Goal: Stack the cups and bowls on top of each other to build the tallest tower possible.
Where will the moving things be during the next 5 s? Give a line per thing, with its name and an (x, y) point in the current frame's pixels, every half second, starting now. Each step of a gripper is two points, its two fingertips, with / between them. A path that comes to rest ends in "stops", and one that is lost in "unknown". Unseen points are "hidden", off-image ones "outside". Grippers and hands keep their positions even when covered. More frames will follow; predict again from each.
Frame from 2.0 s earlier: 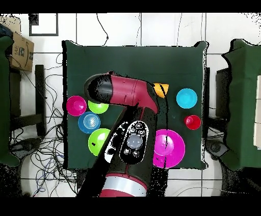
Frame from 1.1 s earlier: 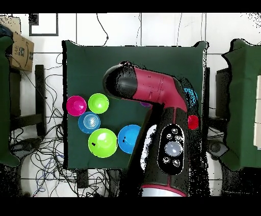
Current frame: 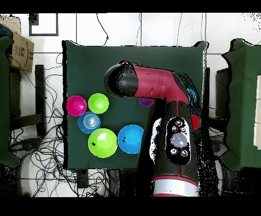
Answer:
gripper: (132, 66)/(140, 71) (126, 67)/(134, 71) (108, 71)/(117, 75) (96, 75)/(105, 78) (100, 77)/(109, 81) (111, 78)/(119, 81) (113, 81)/(121, 84) (115, 86)/(123, 88) (115, 87)/(123, 90) (115, 87)/(122, 89) (114, 84)/(122, 86)

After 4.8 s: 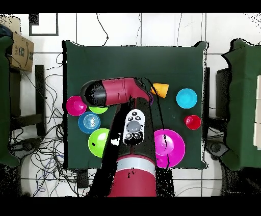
gripper: (114, 85)/(122, 88) (114, 84)/(122, 86) (111, 85)/(119, 87) (108, 87)/(116, 89) (109, 90)/(116, 92) (111, 96)/(118, 98) (111, 99)/(118, 101) (109, 95)/(117, 96) (108, 86)/(116, 88) (106, 81)/(114, 84) (103, 82)/(111, 85)

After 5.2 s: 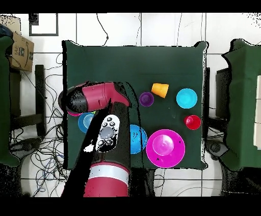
small green bowl: (96, 104) hidden hidden hidden hidden (96, 104) (96, 104) (96, 103) (93, 101) stops
gripper: (101, 83)/(109, 85) (96, 85)/(104, 87) (96, 89)/(104, 90) (103, 93)/(111, 96) (106, 95)/(113, 97) (107, 99)/(114, 101) (108, 101)/(115, 103) (107, 104)/(114, 105) (103, 102)/(110, 104) (101, 97)/(108, 99) (100, 95)/(108, 97)

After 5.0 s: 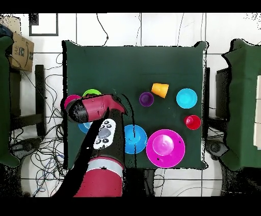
small green bowl: (92, 99) (92, 99) (93, 100) (96, 104) (94, 105) (92, 103) (91, 96) (91, 96) (91, 96) (91, 96) (92, 98)
gripper: (100, 95)/(107, 97) (100, 98)/(107, 99) (102, 102)/(109, 104) (102, 106)/(109, 107) (98, 106)/(105, 107) (95, 102)/(102, 104) (92, 98)/(100, 100) (92, 97)/(99, 98) (96, 97)/(103, 99) (98, 99)/(105, 101) (98, 100)/(105, 101)

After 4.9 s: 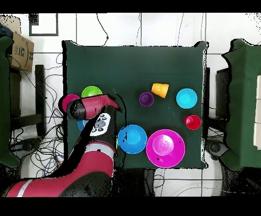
small green bowl: (92, 97) (95, 102) (93, 103) (93, 102) (91, 101) hidden hidden (96, 86) (111, 78) (130, 72) (134, 72)
gripper: (98, 100)/(105, 101) (99, 102)/(106, 103) (102, 101)/(104, 102) (102, 101)/(103, 101) (101, 99)/(102, 99) (100, 96)/(100, 96) (101, 91)/(101, 91) (103, 88)/(103, 88) (117, 81)/(117, 81) (141, 77)/(141, 77) (145, 77)/(145, 77)

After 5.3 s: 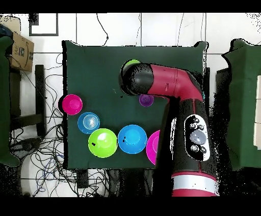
small green bowl: (133, 72) (130, 73) (133, 71) (142, 71) (144, 75) (140, 78) (138, 80) stops
gripper: (142, 77)/(142, 77) (140, 78)/(140, 78) (145, 76)/(145, 76) (153, 77)/(153, 77) (156, 81)/(156, 81) (150, 84)/(150, 84) (148, 85)/(148, 85) (149, 85)/(149, 85) (147, 84)/(147, 84) (146, 85)/(146, 85) (149, 84)/(149, 84)

